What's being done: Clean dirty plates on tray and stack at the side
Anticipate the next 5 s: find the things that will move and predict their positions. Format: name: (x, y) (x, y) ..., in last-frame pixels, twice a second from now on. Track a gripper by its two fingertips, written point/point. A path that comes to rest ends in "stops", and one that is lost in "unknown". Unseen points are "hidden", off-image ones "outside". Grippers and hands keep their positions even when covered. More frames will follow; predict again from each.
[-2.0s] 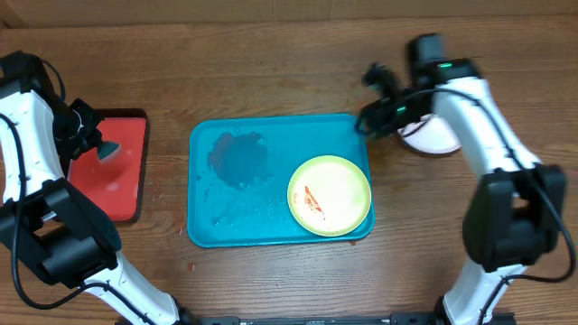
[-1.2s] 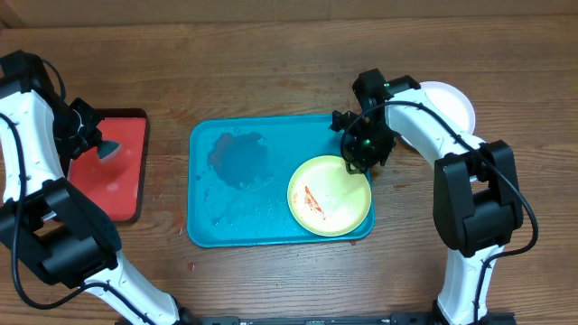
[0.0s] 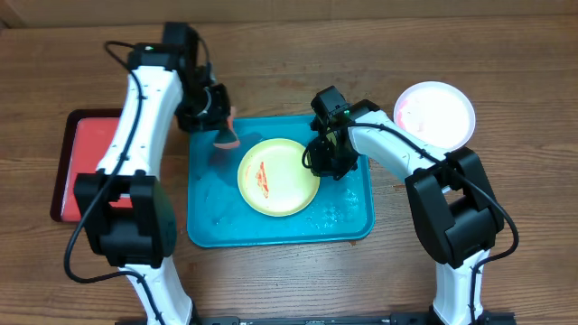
yellow plate: (278, 177) (273, 171) (270, 166) (269, 166) (268, 166) (269, 165) (275, 159) (267, 140) (265, 114) (264, 117) (299, 99)
green and pink sponge: (225, 128) (272, 159) (265, 170) (254, 148) (268, 154) (234, 146) (165, 118) (113, 150) (96, 171) (96, 177) (96, 177)
robot's left gripper: (226, 125)/(226, 125) (272, 157)/(272, 157) (260, 171)/(260, 171) (241, 141)/(241, 141) (268, 153)/(268, 153) (228, 157)/(229, 157) (160, 105)/(160, 105) (101, 158)/(101, 158) (96, 170)/(110, 153) (87, 156)/(114, 121) (89, 157)/(116, 122)
robot's right gripper: (317, 174)/(320, 174) (311, 168)/(312, 168) (310, 168)/(310, 168) (309, 170)/(309, 170) (309, 170)/(309, 170) (306, 171)/(306, 171) (316, 161)/(316, 161) (300, 122)/(300, 122) (288, 96)/(288, 96) (267, 112)/(267, 112) (366, 80)/(366, 80)

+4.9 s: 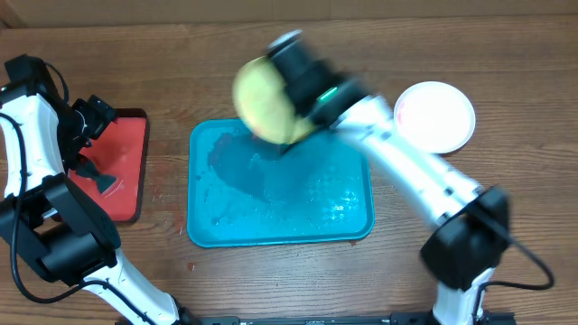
yellow plate: (274, 99) (401, 99) (435, 117) stops
robot's left gripper: (89, 158)/(115, 123) (89, 158)/(116, 122) (91, 158)/(114, 122) (90, 158)/(114, 122) (91, 158)/(114, 122) (90, 158)/(114, 122) (91, 158)/(115, 121) (91, 158)/(115, 121) (91, 158)/(115, 121) (91, 158)/(115, 121) (76, 142)/(108, 103)
robot's right gripper: (324, 81)/(324, 81) (476, 110)/(476, 110) (455, 119)/(478, 140) (448, 119)/(485, 142) (398, 144)/(442, 156) (391, 144)/(434, 153) (390, 178)/(431, 169) (401, 186)/(445, 176) (418, 182)/(464, 180) stops

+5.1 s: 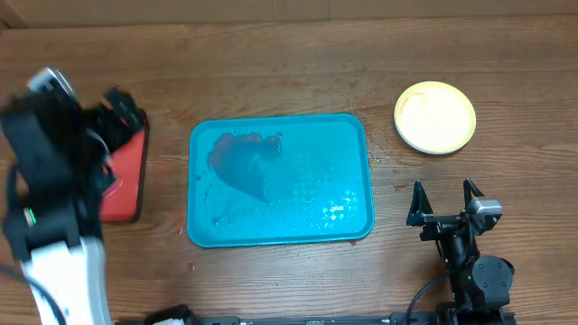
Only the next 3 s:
robot's left gripper: (83, 129)/(125, 96) (130, 179)/(178, 169) (146, 196)/(191, 186) (153, 192)/(201, 189) stops

